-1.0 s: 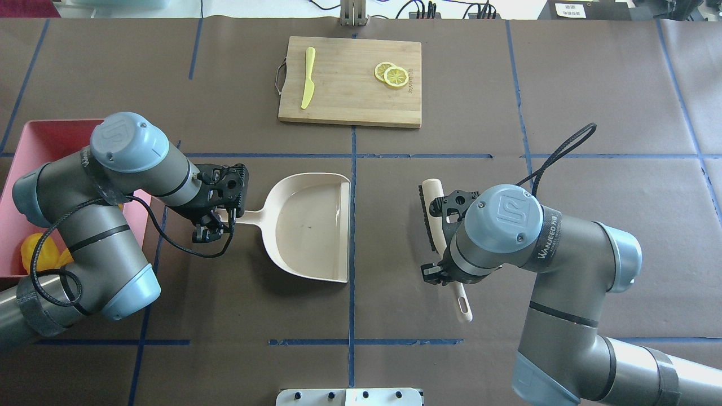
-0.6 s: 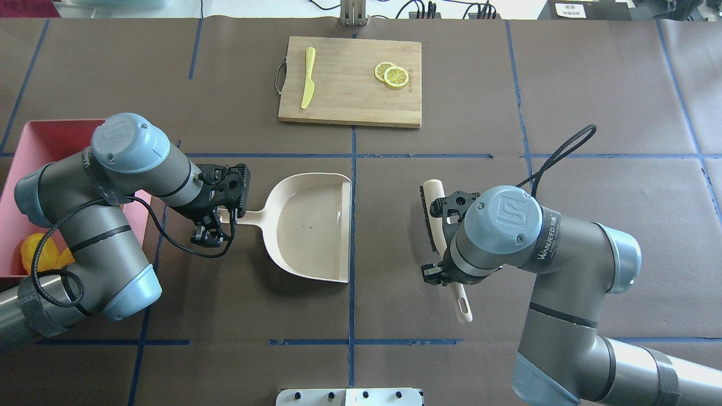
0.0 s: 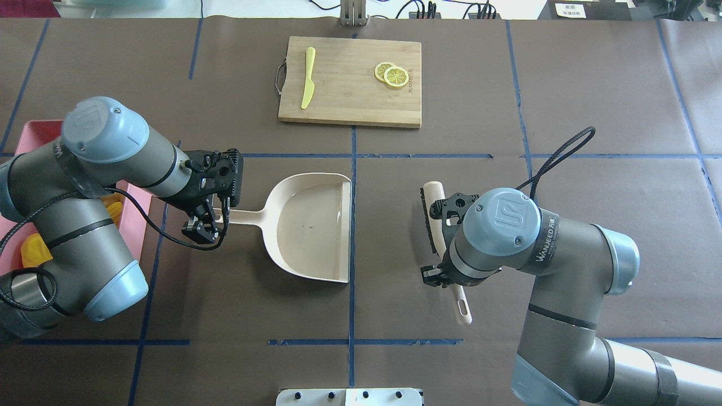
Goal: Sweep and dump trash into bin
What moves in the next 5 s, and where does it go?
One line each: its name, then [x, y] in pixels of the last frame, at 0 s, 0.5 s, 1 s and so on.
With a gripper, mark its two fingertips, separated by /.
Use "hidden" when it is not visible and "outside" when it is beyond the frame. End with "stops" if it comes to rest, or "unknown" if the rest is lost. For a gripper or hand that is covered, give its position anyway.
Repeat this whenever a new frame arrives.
beige hand brush with black bristles: [442, 242] [442, 242] [442, 242] [443, 240] [459, 225] [477, 210] [544, 216] [610, 221] [676, 227] [686, 234] [683, 235]
robot's left gripper: [225, 190]/[221, 233] [176, 151]/[181, 194] [58, 112]/[78, 150] outside outside outside outside outside outside stops
robot's right gripper: [439, 283]/[451, 281] [439, 284]/[451, 281] [440, 283]/[452, 281] [440, 282]/[452, 280] [441, 277]/[453, 275] [472, 252]/[484, 250] [570, 246]/[582, 243] [638, 261]/[650, 260] [669, 267]/[681, 266] [681, 276]/[692, 276] [675, 273]/[687, 272]

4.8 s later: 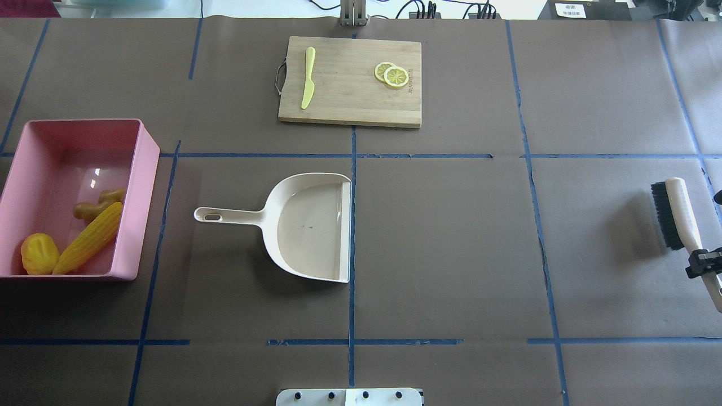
robot's right gripper: [678, 274]/[689, 274] [665, 266]/[697, 265] [705, 250]/outside outside outside outside outside outside outside outside outside

